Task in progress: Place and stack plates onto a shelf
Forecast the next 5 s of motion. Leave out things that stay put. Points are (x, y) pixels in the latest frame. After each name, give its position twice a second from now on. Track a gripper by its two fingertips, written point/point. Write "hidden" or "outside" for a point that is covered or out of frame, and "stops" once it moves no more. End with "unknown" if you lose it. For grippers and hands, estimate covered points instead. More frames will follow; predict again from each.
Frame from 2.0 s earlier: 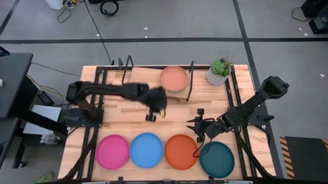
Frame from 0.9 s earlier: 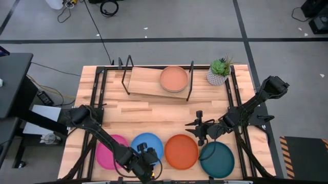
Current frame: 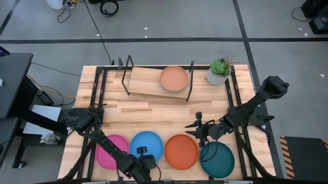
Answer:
blue plate: (146, 148) (147, 146) (149, 138) (151, 129) (153, 116) (157, 102) (155, 87) (149, 78) (146, 80) (145, 78) (142, 72)
robot's left gripper: (150, 162)/(151, 166) (150, 163)/(150, 163) (153, 154)/(153, 154) (154, 146)/(154, 147) (154, 133)/(155, 133) (158, 118)/(158, 119) (159, 104)/(159, 104) (154, 93)/(154, 93) (149, 94)/(149, 94) (148, 92)/(148, 92) (146, 84)/(146, 85)
robot's right gripper: (185, 132)/(185, 127) (185, 132)/(185, 128) (185, 133)/(185, 129) (185, 133)/(185, 129) (185, 134)/(185, 130) (186, 134)/(185, 130) (186, 134)/(185, 130) (185, 132)/(185, 128) (183, 127)/(183, 123) (182, 124)/(183, 120) (181, 119)/(182, 115)

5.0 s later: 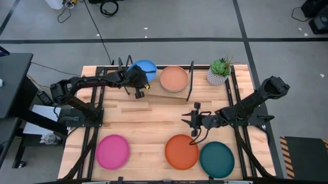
pink plate: (112, 152) (112, 152) (112, 152) (112, 152) (112, 152) (112, 152) (112, 152) (112, 152) (112, 152) (111, 151) (123, 142)
robot's left gripper: (146, 84)/(146, 85) (144, 83)/(144, 83) (143, 84)/(143, 84) (144, 89)/(144, 90) (145, 88)/(144, 91) (148, 106)/(148, 109) (140, 136)/(142, 139) (135, 149)/(136, 151) (126, 151)/(129, 154) (125, 152)/(129, 156) (130, 156)/(130, 157)
robot's right gripper: (181, 119)/(182, 115) (181, 118)/(181, 114) (181, 119)/(181, 115) (180, 119)/(181, 115) (181, 119)/(181, 115) (181, 120)/(181, 116) (181, 128)/(180, 124) (181, 133)/(180, 130) (182, 136)/(180, 132) stops

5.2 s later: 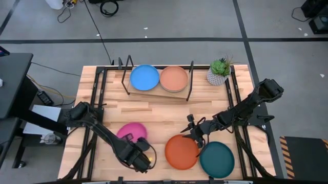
pink plate: (132, 136) (148, 112) (152, 89) (149, 78) (146, 76) stops
robot's left gripper: (136, 151)/(136, 152) (146, 127)/(146, 127) (149, 104)/(149, 104) (149, 90)/(149, 90) (147, 88)/(147, 89) (146, 87)/(147, 89) (141, 83)/(141, 85) (138, 82)/(139, 84) (142, 83)/(142, 86) (158, 120)/(158, 122) (162, 129)/(162, 129)
robot's right gripper: (182, 137)/(180, 133) (182, 136)/(181, 132) (185, 137)/(184, 133) (187, 139)/(186, 135) (187, 139)/(186, 135) (187, 139)/(186, 135) (186, 140)/(185, 136) (187, 141)/(186, 137) (187, 141)/(186, 137) (187, 140)/(186, 136) (184, 127)/(184, 123)

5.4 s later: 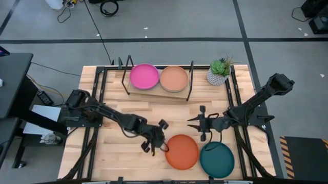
orange plate: (181, 152) (181, 152) (181, 152) (181, 150) (172, 134) (158, 107) (150, 83) (144, 73) (143, 72) (144, 73) (145, 74)
robot's left gripper: (165, 140)/(163, 142) (167, 145)/(163, 148) (167, 149)/(163, 150) (168, 151)/(164, 152) (159, 148)/(159, 148) (149, 120)/(149, 120) (146, 92)/(146, 92) (144, 83)/(144, 83) (147, 88)/(147, 90) (144, 87)/(144, 90) (149, 87)/(149, 90)
robot's right gripper: (187, 125)/(187, 121) (185, 118)/(186, 114) (182, 114)/(183, 110) (183, 112)/(183, 109) (183, 113)/(183, 109) (183, 110)/(184, 106) (183, 112)/(184, 108) (183, 115)/(184, 112) stops

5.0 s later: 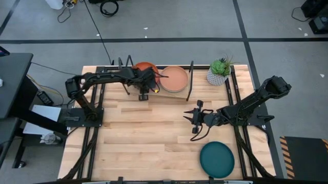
robot's left gripper: (149, 87)/(149, 90) (150, 87)/(149, 90) (155, 103)/(155, 106) (157, 117)/(156, 120) (155, 119)/(155, 122) (156, 119)/(155, 122) (158, 118)/(156, 120) (159, 117)/(157, 120) (159, 117)/(157, 119) (159, 113)/(158, 116) (161, 113)/(160, 115)
robot's right gripper: (183, 116)/(184, 112) (183, 116)/(184, 112) (184, 116)/(185, 113) (185, 122)/(185, 119) (191, 131)/(191, 127) (207, 139)/(207, 134) (214, 143)/(214, 138) (213, 141)/(213, 137) (216, 142)/(216, 139) (218, 147)/(218, 145) (219, 146)/(219, 143)

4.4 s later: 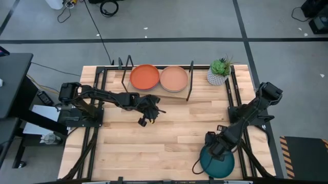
dark teal plate: (217, 159) (217, 159) (217, 159) (217, 160) (213, 157) (203, 150) (193, 142) (192, 140) (190, 139) (187, 137) (185, 134)
robot's left gripper: (159, 114)/(158, 116) (161, 113)/(159, 115) (160, 113)/(159, 115) (160, 113)/(159, 115) (163, 125)/(161, 127) (171, 134)/(168, 135) (174, 135)/(170, 137) (179, 132)/(176, 133) (178, 135)/(175, 136) (176, 137)/(175, 138) (174, 139)/(173, 140)
robot's right gripper: (217, 147)/(218, 144) (219, 145)/(220, 143) (217, 146)/(218, 140) (218, 145)/(218, 140) (218, 144)/(218, 143) (210, 136)/(210, 136) (200, 129)/(200, 129) (199, 127)/(200, 127) (197, 126)/(197, 125) (193, 124)/(193, 124) (190, 120)/(191, 119)

